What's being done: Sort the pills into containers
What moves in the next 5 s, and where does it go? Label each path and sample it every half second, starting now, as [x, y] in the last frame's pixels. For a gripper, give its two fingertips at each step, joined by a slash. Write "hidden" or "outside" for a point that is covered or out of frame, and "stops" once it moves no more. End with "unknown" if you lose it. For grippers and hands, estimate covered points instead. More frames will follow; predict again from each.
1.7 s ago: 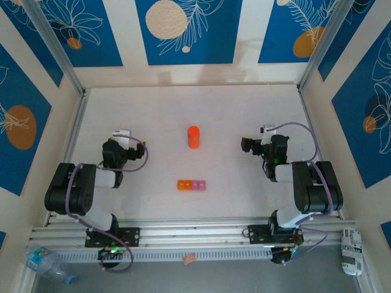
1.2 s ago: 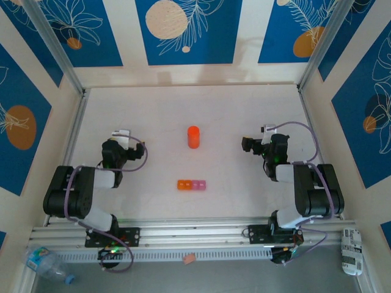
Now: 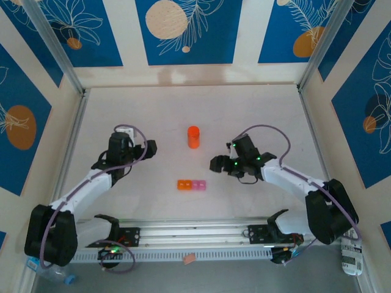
orange and pink pill organizer: [191, 185] [190, 185] [188, 185] [185, 185] [182, 186] [182, 189] [181, 190] [183, 187] [187, 175] [192, 158] [194, 154]
robot's left gripper: [133, 147]/[153, 143] [135, 147]/[155, 142] [137, 149]/[156, 143] [137, 148]/[156, 142] [138, 148]/[157, 142] [138, 148]/[157, 142] [139, 149]/[158, 143] [140, 149]/[158, 143] [151, 141]/[166, 134] [173, 142]/[184, 136] [180, 147]/[192, 141]
robot's right gripper: [212, 166]/[226, 170] [200, 183]/[215, 184] [188, 185]/[203, 185] [185, 183]/[200, 180] [180, 177]/[193, 174] [177, 189]/[190, 184] [182, 198]/[193, 188] [187, 194]/[192, 190] [189, 174]/[195, 171] [188, 164]/[194, 163] [187, 162]/[193, 161]

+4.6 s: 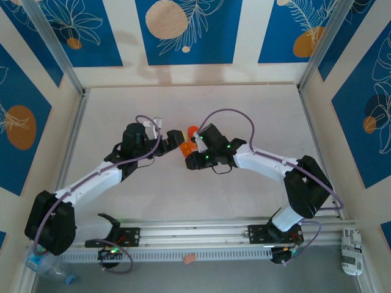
orange and pink pill organizer: [192, 155] [194, 154] [194, 154] [193, 155] [193, 156] [192, 157] [192, 156] [191, 157] [190, 158] [190, 159] [191, 164]
robot's left gripper: [175, 144]/[186, 137] [181, 148]/[192, 142] [181, 148]/[193, 142] [181, 148]/[193, 142] [183, 148]/[194, 141] [180, 143]/[191, 136] [178, 147]/[191, 139] [179, 148]/[191, 140] [179, 148]/[192, 140] [185, 147]/[196, 139] [161, 143]/[175, 135]

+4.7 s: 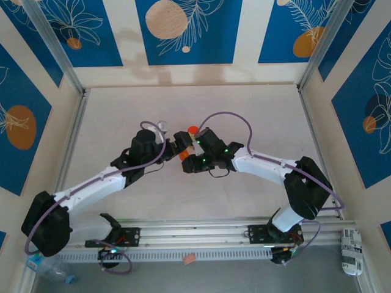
orange and pink pill organizer: [190, 159] [192, 168] [191, 173] [192, 173] [196, 172] stops
robot's left gripper: [181, 147]/[193, 138] [152, 144]/[167, 135] [152, 149]/[168, 140] [154, 149]/[170, 141] [155, 145]/[172, 139] [159, 145]/[177, 142] [160, 154]/[180, 158] [164, 158]/[183, 166] [165, 169]/[183, 178] [167, 169]/[185, 179] [168, 158]/[186, 167]
robot's right gripper: [184, 168]/[190, 166] [192, 176]/[198, 173] [193, 183]/[200, 178] [193, 185]/[205, 177] [207, 179]/[221, 173] [211, 164]/[226, 163] [203, 170]/[218, 168] [202, 170]/[217, 169] stops

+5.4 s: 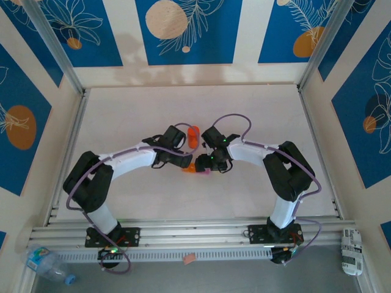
orange pill bottle: [194, 137] [194, 137] [194, 137] [194, 137] [194, 137] [194, 137] [194, 137] [193, 137] [193, 136] [197, 131] [201, 128]
robot's left gripper: [167, 151]/[186, 159] [167, 152]/[185, 160] [167, 145]/[187, 153] [151, 138]/[173, 141] [135, 142]/[156, 138] [135, 145]/[155, 138] [139, 144]/[157, 137] [141, 144]/[160, 139] [144, 143]/[162, 137] [149, 143]/[166, 139] [150, 139]/[169, 141]
robot's right gripper: [199, 170]/[213, 169] [198, 170]/[212, 169] [200, 168]/[215, 167] [202, 148]/[217, 148] [192, 128]/[208, 128] [185, 133]/[201, 130] [188, 137]/[201, 134] [189, 137]/[200, 134] [188, 136]/[198, 134] [194, 131]/[204, 129] [199, 126]/[209, 126]

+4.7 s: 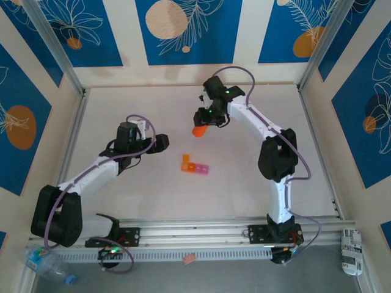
orange pill bottle: [201, 126] [202, 129] [193, 126] [186, 128] stops
robot's left gripper: [149, 142]/[167, 139] [155, 136]/[172, 141] [169, 129]/[184, 142] [176, 128]/[188, 142] [180, 127]/[189, 137] [183, 130]/[190, 138] stops
robot's right gripper: [198, 125]/[207, 124] [199, 126]/[209, 126] [194, 122]/[202, 122] [188, 124]/[195, 125] [185, 127]/[191, 127] [185, 127]/[191, 128] [190, 120]/[199, 123] [206, 113]/[216, 120] [198, 110]/[210, 117] [186, 113]/[198, 119] [185, 115]/[195, 120]

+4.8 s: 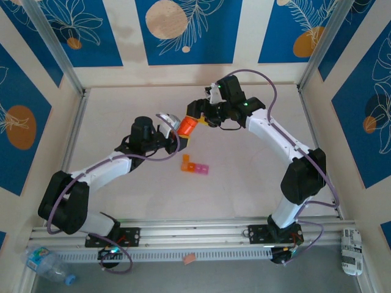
orange pill bottle: [186, 127] [188, 127] [189, 127] [187, 123] [189, 123] [190, 122] [191, 121] [192, 119] [190, 120] stops
robot's left gripper: [183, 130]/[190, 138] [183, 130]/[190, 137] [188, 132]/[194, 138] [184, 127]/[191, 134] [185, 126]/[192, 134] [187, 126]/[194, 134] [189, 126]/[196, 133] [191, 122]/[197, 129] [186, 123]/[193, 131] stops
robot's right gripper: [186, 114]/[196, 120] [187, 117]/[194, 120] [190, 118]/[195, 118] [203, 104]/[212, 111] [190, 109]/[202, 119] [188, 113]/[195, 119] [191, 112]/[196, 114] [198, 101]/[206, 106] [196, 104]/[207, 114] [189, 109]/[198, 117] [192, 110]/[197, 113]

